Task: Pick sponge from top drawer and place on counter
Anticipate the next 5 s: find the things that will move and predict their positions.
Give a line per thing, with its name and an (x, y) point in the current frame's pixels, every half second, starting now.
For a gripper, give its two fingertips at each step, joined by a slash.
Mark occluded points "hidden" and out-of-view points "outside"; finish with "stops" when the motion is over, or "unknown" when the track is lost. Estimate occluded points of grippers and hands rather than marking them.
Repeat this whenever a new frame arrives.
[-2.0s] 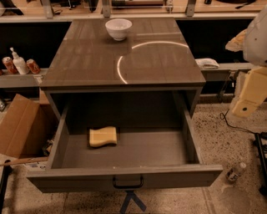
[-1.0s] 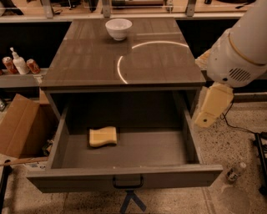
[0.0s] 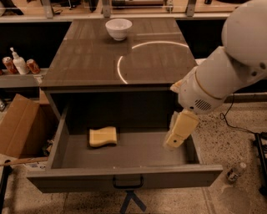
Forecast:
robot gripper: (167, 148)/(171, 88) (157, 153)/(161, 98) (149, 153)/(154, 102) (146, 150)/(151, 105) (141, 149)/(147, 108) (131, 150)/(138, 110) (122, 150)/(129, 110) (117, 151)/(122, 111) (113, 152)/(115, 112) (110, 152)/(111, 114) (108, 146)/(108, 120)

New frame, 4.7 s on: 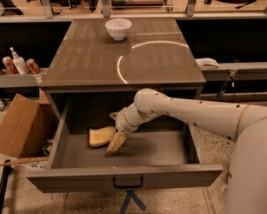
yellow sponge: (103, 137) (103, 136) (108, 133) (118, 130) (133, 127) (134, 125) (139, 112) (146, 90) (148, 76) (145, 66) (139, 49)
robot gripper: (109, 151)/(110, 115) (107, 144)/(108, 122) (112, 139)/(112, 123) (121, 137)/(122, 121) (136, 135)/(137, 118) (137, 133)/(139, 116) (142, 121)/(144, 101) (149, 99)/(150, 78) (151, 86)/(152, 65) (147, 75)/(150, 56) (141, 57)/(146, 42)

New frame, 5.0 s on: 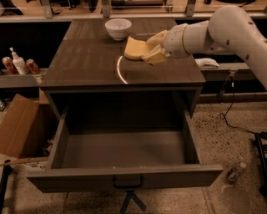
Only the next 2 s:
yellow sponge: (139, 49) (137, 48) (135, 47) (134, 51) (137, 56)
robot gripper: (141, 57)/(146, 42) (139, 55)/(144, 42) (136, 53)/(142, 41) (134, 58)/(144, 39) (135, 66)/(150, 33)

